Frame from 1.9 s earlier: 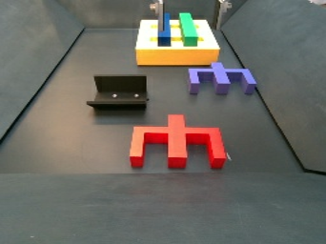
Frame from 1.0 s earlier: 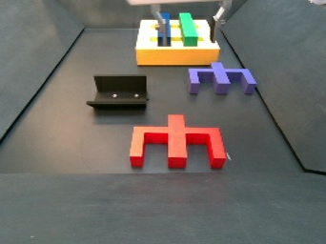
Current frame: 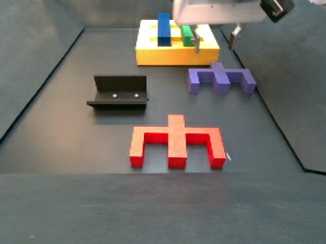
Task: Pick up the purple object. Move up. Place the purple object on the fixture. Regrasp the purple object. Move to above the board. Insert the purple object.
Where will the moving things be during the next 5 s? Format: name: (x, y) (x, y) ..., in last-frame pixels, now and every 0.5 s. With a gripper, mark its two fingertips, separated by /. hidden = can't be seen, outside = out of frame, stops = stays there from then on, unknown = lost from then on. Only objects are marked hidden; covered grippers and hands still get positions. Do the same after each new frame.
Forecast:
purple three-pronged block: (222, 78) (222, 78) (222, 78) (222, 78) (224, 79) (223, 78) (223, 77) (219, 73) (212, 68) (205, 62) (183, 57)
gripper: (197, 51)/(229, 49) (196, 63)/(226, 62) (203, 72)/(232, 70) (203, 73)/(232, 72) (210, 72)/(223, 71) (209, 73)/(222, 72) (209, 73)/(223, 72) (212, 58)/(226, 57) (212, 56)/(226, 55) (193, 55)/(207, 56) (169, 50)/(184, 52)

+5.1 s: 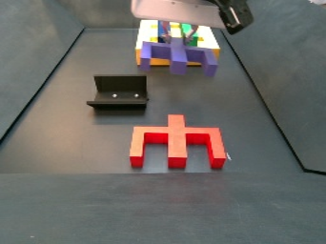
purple three-pronged block: (178, 56) (163, 54) (148, 54) (132, 57) (118, 61) (115, 70) (117, 77) (119, 81) stops
gripper: (166, 48)/(181, 50) (153, 47)/(168, 48) (141, 44)/(157, 46) (123, 45)/(139, 47) (108, 46)/(125, 46) (105, 55)/(121, 56) (109, 61)/(126, 62) (99, 58)/(136, 61) (95, 43)/(134, 42) (88, 37)/(126, 34) (85, 43)/(124, 39)

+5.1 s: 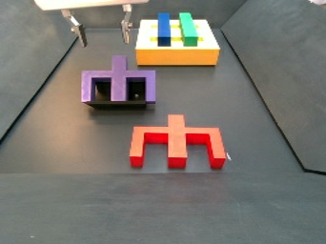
purple three-pronged block: (119, 81) (119, 81) (119, 81) (119, 81) (119, 81) (119, 81) (119, 81) (118, 81) (118, 80) (117, 70) (109, 22)
gripper: (85, 44)/(124, 41) (95, 45)/(133, 44) (107, 44)/(143, 41) (99, 51)/(136, 47) (101, 65)/(137, 62) (100, 70)/(135, 68) (100, 70)/(136, 68) (109, 68)/(125, 67) (110, 66)/(127, 66) (111, 68)/(128, 67) (102, 23)/(121, 22)

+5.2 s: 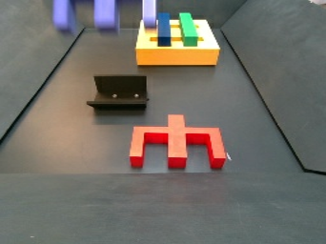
purple three-pronged block: (106, 3) hidden hidden hidden hidden hidden (170, 1) (172, 2) (175, 3) (175, 11) (176, 12)
gripper: outside outside outside outside outside outside outside outside outside outside (169, 0)/(181, 0)

